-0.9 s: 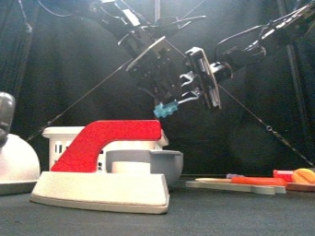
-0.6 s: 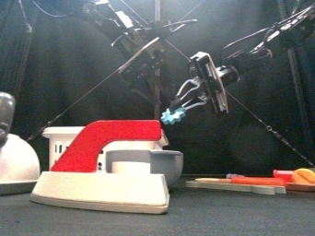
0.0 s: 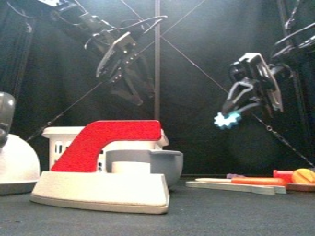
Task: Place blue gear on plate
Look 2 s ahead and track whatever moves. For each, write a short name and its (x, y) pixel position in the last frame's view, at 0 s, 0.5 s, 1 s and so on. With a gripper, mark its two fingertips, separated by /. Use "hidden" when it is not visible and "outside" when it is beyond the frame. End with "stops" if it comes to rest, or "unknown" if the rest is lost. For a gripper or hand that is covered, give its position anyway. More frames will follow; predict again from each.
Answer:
blue gear: (227, 120) (269, 147) (289, 162) (288, 170) (290, 170)
left gripper: (153, 97)/(141, 104) (141, 87)/(135, 106) (126, 66)/(128, 89) (123, 73)/(122, 91) (119, 79)/(117, 96)
right gripper: (224, 114)/(228, 118) (265, 143)/(270, 143) (283, 159)/(288, 158) (282, 160)/(292, 161) (282, 157)/(298, 163)

